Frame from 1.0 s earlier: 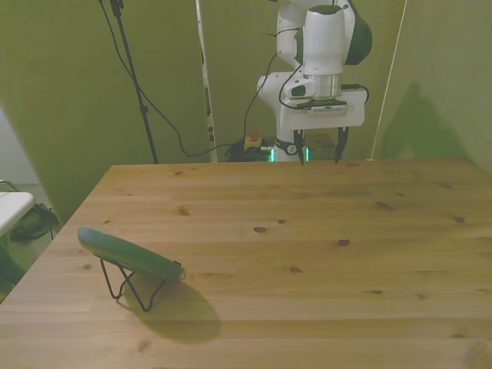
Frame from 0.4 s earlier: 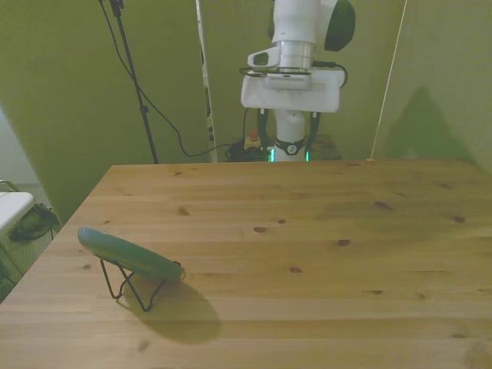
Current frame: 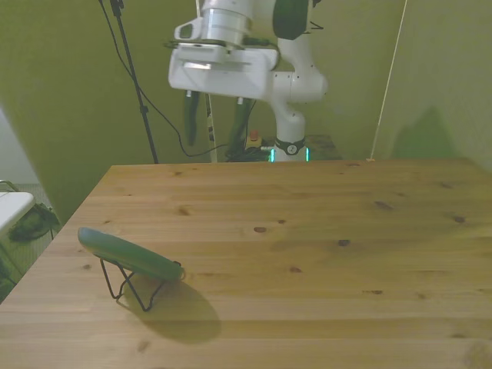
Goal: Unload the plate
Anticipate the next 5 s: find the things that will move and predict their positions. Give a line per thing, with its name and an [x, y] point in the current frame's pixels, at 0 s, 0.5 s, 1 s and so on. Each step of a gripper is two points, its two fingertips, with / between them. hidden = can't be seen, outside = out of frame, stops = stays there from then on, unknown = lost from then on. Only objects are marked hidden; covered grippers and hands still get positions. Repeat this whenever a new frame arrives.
green plate: [131, 254] [131, 254] [131, 254] [131, 254] [131, 254] [131, 254] [127, 254] [110, 254] [92, 254] [102, 191] [198, 144]
black wire plate stand: [137, 281] [137, 281] [137, 281] [137, 281] [137, 281] [137, 281] [135, 282] [128, 283] [121, 284] stops
gripper: [201, 143]/[236, 151] [149, 139]/[180, 148] [147, 172]/[172, 177] [123, 201]/[136, 208] [112, 228]/[120, 239] [112, 238]/[120, 250] [107, 245]/[111, 254] [105, 247]/[106, 252] [99, 244]/[99, 244] [105, 177]/[105, 177] [218, 119]/[218, 119]

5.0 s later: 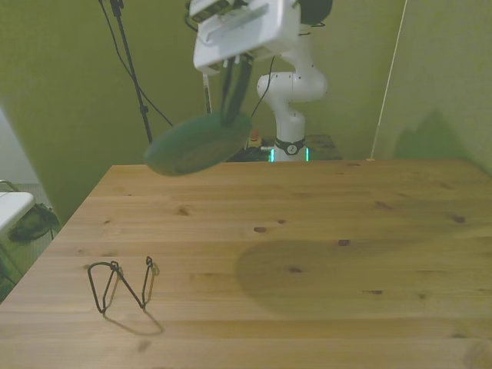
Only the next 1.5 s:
green plate: [198, 144] [215, 174] [233, 205] [250, 235]
gripper: [218, 119]/[218, 119] [306, 197]/[306, 197] [282, 247]/[282, 247] [275, 248]/[275, 248]

